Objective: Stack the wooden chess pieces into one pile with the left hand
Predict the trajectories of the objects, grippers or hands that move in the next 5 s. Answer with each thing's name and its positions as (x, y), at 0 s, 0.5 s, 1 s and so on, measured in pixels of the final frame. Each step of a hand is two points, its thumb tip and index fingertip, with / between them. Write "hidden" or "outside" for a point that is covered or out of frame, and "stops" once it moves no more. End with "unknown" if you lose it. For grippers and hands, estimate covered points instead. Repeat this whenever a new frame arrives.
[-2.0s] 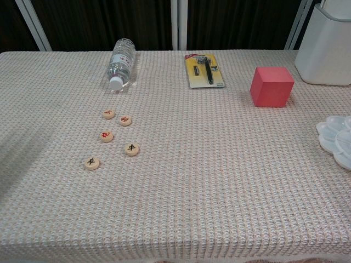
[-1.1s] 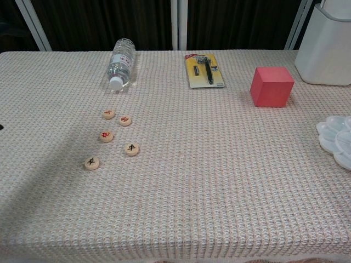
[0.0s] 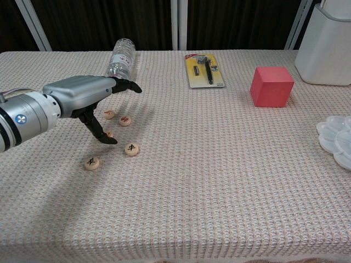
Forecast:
wooden chess piece with red character: (125, 121) (125, 121) (125, 121) (125, 121) (125, 121) (123, 109) (110, 110) stops
left robot hand: (116, 142)/(141, 91) (122, 134)/(138, 101) (123, 127)/(133, 109) (121, 127)/(129, 114) (122, 127)/(127, 115) (120, 115)/(124, 104) (107, 115)/(111, 104) (106, 117)/(111, 106) (105, 117)/(113, 105) (82, 114)/(90, 100) (80, 133)/(89, 115)

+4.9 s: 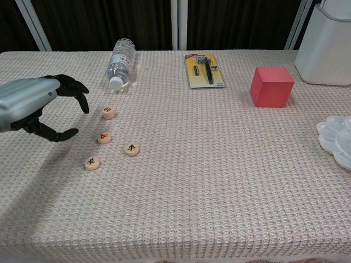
wooden chess piece with red character: (104, 138) (104, 138) (104, 138) (104, 138) (104, 139) (104, 139) (103, 134) (102, 111) (107, 107) stops
left robot hand: (77, 130)/(87, 112) (90, 144)/(99, 125) (103, 145)/(112, 128) (100, 145)/(108, 129) (99, 144)/(104, 133) (102, 145)/(108, 133) (101, 140)/(106, 127) (100, 118)/(105, 105) (105, 114)/(109, 102) stops

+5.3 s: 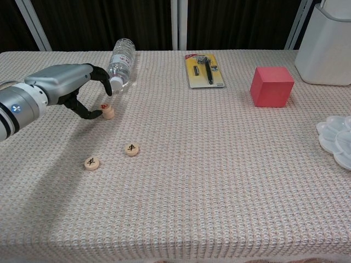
wooden chess piece with black character: (92, 163) (92, 163) (92, 163) (92, 163) (92, 163) (91, 164) (88, 157) (84, 131) (96, 101) (106, 100) (104, 104)
left robot hand: (101, 112)/(110, 95) (79, 129)/(90, 106) (70, 168)/(82, 144) (81, 176)/(91, 151) (87, 174)/(94, 156) (88, 173)/(92, 157) (86, 165)/(88, 150) (83, 140)/(85, 124) (94, 108)/(97, 94) (104, 106)/(107, 94) (103, 110)/(105, 99)

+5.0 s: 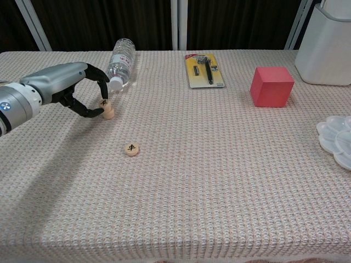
wooden chess piece with black character: (132, 149) (132, 149) (132, 149) (132, 149) (132, 149) (132, 149) (132, 149) (132, 149) (130, 147) (126, 143) (101, 108)
left robot hand: (103, 110)/(105, 99) (102, 110)/(105, 99) (102, 105)/(108, 88) (112, 125)/(124, 103) (126, 158)/(144, 132) (123, 158)/(140, 135) (124, 158)/(136, 140) (127, 157)/(137, 143) (127, 154)/(136, 141) (124, 151)/(132, 137) (100, 116)/(106, 102)

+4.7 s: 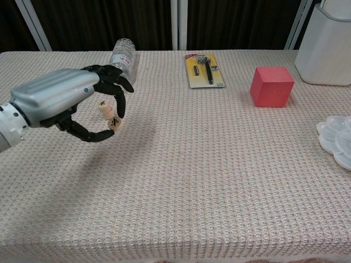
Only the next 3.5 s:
wooden chess piece with black character: (115, 123) (92, 98) (97, 98) (105, 98) (103, 100) stops
left robot hand: (114, 132)/(121, 117) (91, 106)/(97, 92) (95, 104)/(101, 92) (104, 104)/(109, 93) (102, 106)/(107, 95) (102, 107)/(107, 95) (100, 106)/(109, 90) outside

